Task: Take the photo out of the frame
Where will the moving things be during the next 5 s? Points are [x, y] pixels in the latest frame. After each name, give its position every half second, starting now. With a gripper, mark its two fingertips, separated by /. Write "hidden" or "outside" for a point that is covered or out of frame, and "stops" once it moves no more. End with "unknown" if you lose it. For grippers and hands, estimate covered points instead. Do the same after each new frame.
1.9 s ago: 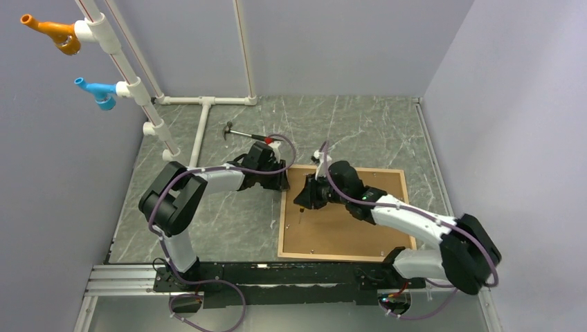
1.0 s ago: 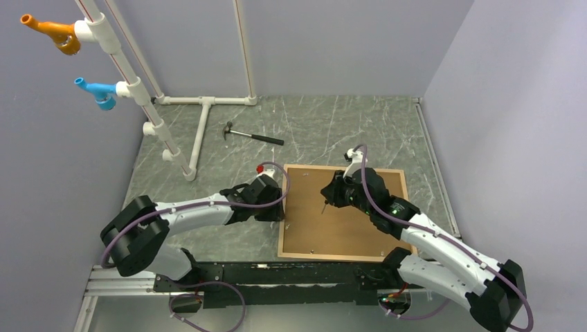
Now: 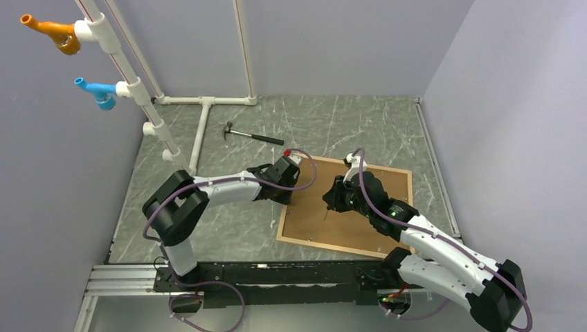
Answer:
wooden picture frame: [349, 205] [345, 196] [340, 192] [340, 192] [340, 192] [340, 191] [339, 190] [332, 188] [334, 190] stops
orange-handled screwdriver: [330, 200] [327, 201] [327, 200] [329, 197] [329, 199] [330, 200] [325, 200] [313, 187] [302, 168] [295, 158] [291, 156]
robot's left gripper: [285, 198]/[289, 199] [284, 176]/[287, 178] [271, 167]/[286, 173] [254, 193]/[272, 185] [264, 215]/[274, 200] [275, 211]/[281, 200] [272, 201]/[274, 198] [264, 182]/[267, 180] [272, 171]/[275, 170] stops
robot's right gripper: [325, 196]/[328, 196] [322, 197]/[326, 196] [322, 195]/[325, 195] [323, 193]/[327, 192] [323, 195]/[326, 194] [325, 197]/[328, 196] [317, 197]/[320, 196] [305, 182]/[308, 182] [292, 163]/[295, 163] [287, 154]/[289, 154] [281, 153]/[283, 153]

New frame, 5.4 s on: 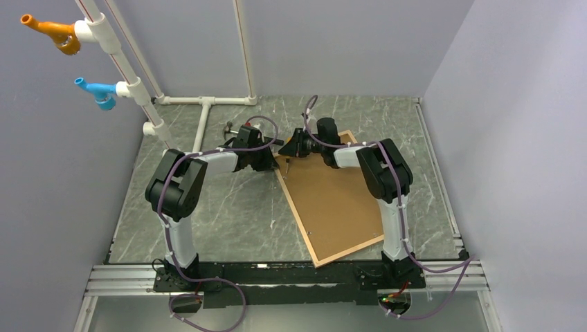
orange-handled screwdriver: [289, 155] [286, 155] [288, 160] [299, 162] [318, 188] [323, 200] [317, 200] [309, 197] [303, 196] [300, 198] [297, 201]
robot's left gripper: [275, 168]/[278, 167] [275, 167]/[278, 166] [275, 167]/[278, 166] [275, 167]/[279, 166] [267, 179]/[281, 175] [281, 207]/[296, 203] [293, 197]/[294, 197] [287, 191]/[288, 191] stops
robot's right gripper: [278, 153]/[280, 153] [276, 153]/[278, 153] [277, 160]/[279, 160] [289, 161]/[291, 161] [308, 185]/[311, 184] [315, 193]/[317, 193] [309, 195]/[312, 195] [296, 189]/[299, 189] [293, 188]/[295, 188] [290, 194]/[293, 193] [288, 197]/[290, 197]

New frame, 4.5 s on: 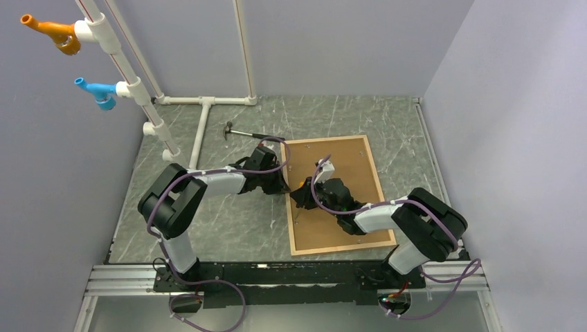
wooden picture frame: [333, 192] [333, 192] [333, 192] [332, 192] [332, 193] [333, 192] [346, 188] [340, 188] [332, 187] [324, 186] [324, 186]
orange-handled screwdriver: [300, 198] [297, 201] [301, 205] [314, 199] [330, 192] [335, 184] stops
robot's left gripper: [287, 191]/[288, 191] [288, 191]/[288, 191] [287, 190]/[288, 190] [284, 191]/[289, 190] [274, 191]/[293, 190] [285, 209]/[307, 211] [301, 200]/[305, 201] [293, 195]/[297, 196] [281, 188]/[284, 190] [256, 176]/[275, 183] [246, 211]/[266, 203]
robot's right gripper: [290, 194]/[293, 193] [288, 197]/[290, 197] [292, 202]/[294, 201] [302, 193]/[305, 192] [330, 183]/[333, 183] stops

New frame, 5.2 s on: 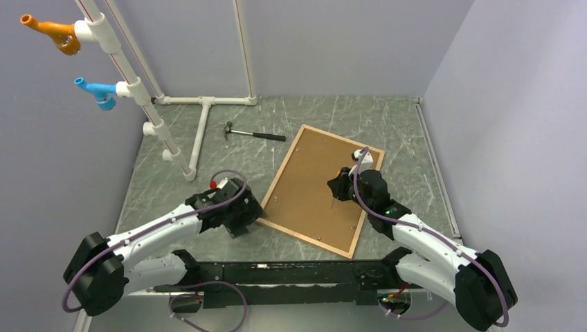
wooden picture frame: [324, 186] [324, 186] [330, 186] [337, 186] [341, 189] [337, 194] stops
orange-handled screwdriver: [336, 188] [335, 188] [334, 190] [334, 192] [322, 192] [295, 197] [289, 200] [287, 202] [289, 205] [295, 209] [314, 196]
robot's left gripper: [248, 229]/[266, 214] [261, 233]/[272, 219] [269, 224]/[273, 220] [273, 210]/[277, 208] [272, 193]/[276, 192] [268, 186]/[273, 185] [270, 184]/[274, 183] stops
robot's right gripper: [329, 181]/[332, 181] [329, 182]/[332, 181] [329, 182]/[332, 181] [327, 185]/[330, 184] [315, 187]/[318, 187] [287, 193]/[289, 192] [278, 196]/[280, 195] [277, 199]/[279, 198] [278, 202]/[280, 202] [284, 209]/[287, 208] [307, 185]/[310, 184]

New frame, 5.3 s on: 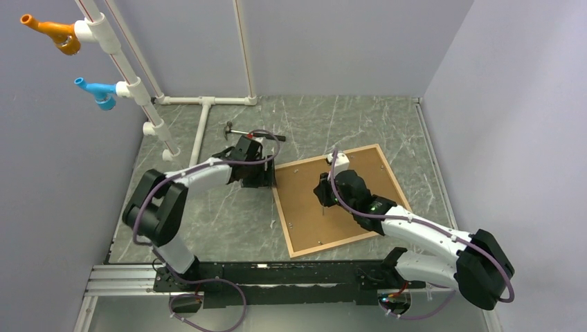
wooden picture frame: [338, 196] [338, 196] [338, 196] [350, 201] [354, 198] [350, 196] [346, 194] stops
robot's left gripper: [259, 186]/[276, 185] [269, 219]/[290, 221] [278, 229]/[292, 231] [289, 228]/[293, 228] [294, 203]/[294, 203] [274, 191]/[282, 192] [257, 203]/[275, 197] [270, 227]/[282, 209] [282, 226]/[289, 213] [283, 221]/[288, 212] [283, 211]/[283, 210]
robot's right gripper: [315, 189]/[318, 188] [327, 189]/[330, 188] [324, 191]/[327, 190] [323, 196]/[326, 195] [327, 195]/[330, 194] [321, 193]/[324, 192] [313, 190]/[315, 189] stops

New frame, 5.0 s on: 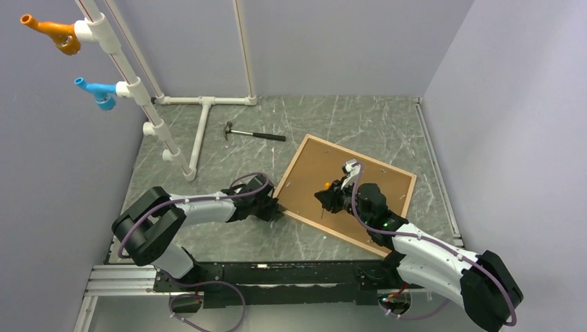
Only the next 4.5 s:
wooden picture frame: [346, 192] [338, 192] [328, 199] [323, 203] stops
orange-handled screwdriver: [326, 199] [315, 196] [292, 179] [277, 169] [272, 168] [269, 168] [269, 169] [276, 171] [283, 172] [299, 172]
robot's left gripper: [283, 211]/[283, 210] [269, 195]/[270, 194] [259, 184]/[259, 183] [261, 180]/[262, 179] [262, 179]/[262, 179] [262, 179]/[263, 179] [262, 179]/[263, 178] [262, 179]/[263, 178] [262, 179]/[263, 178] [260, 179]/[270, 172]
robot's right gripper: [316, 193]/[319, 192] [311, 191]/[314, 190] [283, 174]/[286, 173] [269, 166]/[272, 165] [263, 166]/[266, 165] [260, 163]/[263, 162] [260, 167]/[262, 166] [262, 169]/[265, 168] [273, 170]/[275, 168] [290, 167]/[293, 166]

